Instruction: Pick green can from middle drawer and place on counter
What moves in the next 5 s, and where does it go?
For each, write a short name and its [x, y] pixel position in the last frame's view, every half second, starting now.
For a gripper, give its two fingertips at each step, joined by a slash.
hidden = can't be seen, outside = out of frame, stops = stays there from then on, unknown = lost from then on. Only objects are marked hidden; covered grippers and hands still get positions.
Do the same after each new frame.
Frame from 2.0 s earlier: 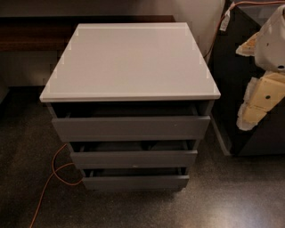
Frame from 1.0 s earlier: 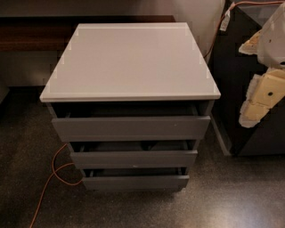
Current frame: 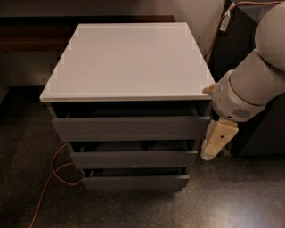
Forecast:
robot gripper: [203, 91]/[206, 158] [194, 100]/[198, 165] [185, 109]/[190, 171] [174, 121]/[180, 181] [165, 133]/[173, 191] [159, 141]/[166, 198] [154, 147]/[162, 202] [151, 150]/[158, 203] [150, 153]/[156, 202] [150, 154]/[156, 201] [155, 152]/[159, 196]

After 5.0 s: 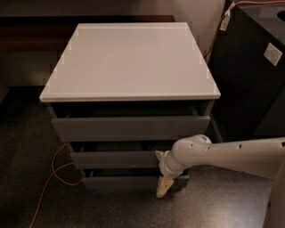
green can: [146, 140] [146, 140] [146, 140] [146, 140] [146, 140] [146, 141] [146, 143] [146, 145] stops
grey drawer with white bowl and sponge: [134, 138] [134, 138] [134, 138] [134, 138] [134, 138] [134, 138] [133, 141] [133, 142] stops
robot gripper: [155, 152]/[159, 196] [158, 149]/[160, 191] [160, 145]/[160, 186] [160, 142]/[159, 182] [158, 141]/[156, 179] [156, 143]/[154, 175] [154, 149]/[152, 169] [152, 154]/[151, 165] stops

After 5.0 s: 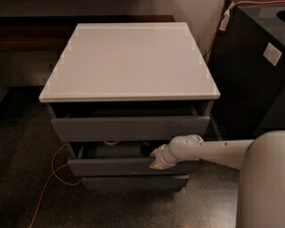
green can: [146, 146] [146, 146] [146, 148] [146, 149] [147, 150] [147, 150] [147, 151] [147, 151] [147, 152] stops
grey drawer with white bowl and sponge: [133, 144] [133, 144] [133, 145] [133, 147] [133, 148] [133, 148] [133, 148] [133, 149] [133, 150] stops
robot gripper: [151, 155]/[150, 167] [150, 156]/[149, 167] [148, 158]/[148, 168] [145, 161]/[145, 170] [144, 162]/[145, 170] [144, 163]/[144, 170] [144, 163]/[144, 171] [144, 163]/[144, 172] [144, 164]/[144, 173] [143, 165]/[143, 174] [143, 167]/[143, 175]

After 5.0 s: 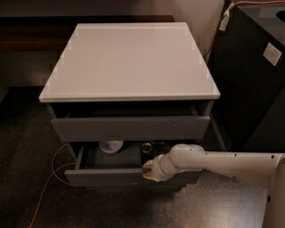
robot gripper: [143, 167]/[143, 175] [142, 169]/[142, 177] [142, 171]/[142, 180] stops

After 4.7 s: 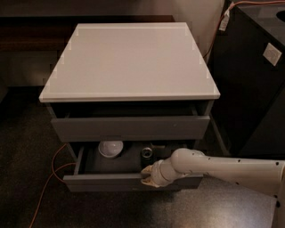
green can: [147, 158] [147, 158] [147, 161] [147, 167] [147, 172] [148, 176] [148, 180] [148, 185] stops
grey drawer with white bowl and sponge: [133, 155] [133, 155] [133, 158] [133, 163] [133, 167] [133, 171] [133, 175] [133, 179] stops
robot gripper: [141, 172]/[141, 181] [141, 172]/[141, 181] [141, 176]/[141, 185] [140, 182]/[141, 191] [140, 188]/[140, 198] [139, 193]/[140, 203] [139, 199]/[139, 208] [138, 205]/[139, 215] [138, 205]/[138, 223] [138, 198]/[141, 226] [141, 188]/[146, 226]

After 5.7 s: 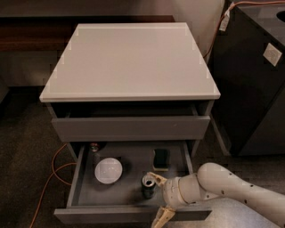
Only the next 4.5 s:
green can: [148, 186] [148, 186] [148, 186] [148, 186] [148, 186] [148, 185] [148, 182] [143, 182] [138, 181] [139, 178]
robot gripper: [147, 174]/[153, 226] [149, 167]/[152, 217] [151, 161]/[150, 207] [152, 156]/[149, 200] [151, 157]/[148, 200] [150, 160]/[147, 197] [145, 170]/[144, 189] [139, 170]/[140, 189] [134, 168]/[135, 190] [133, 165]/[136, 188]

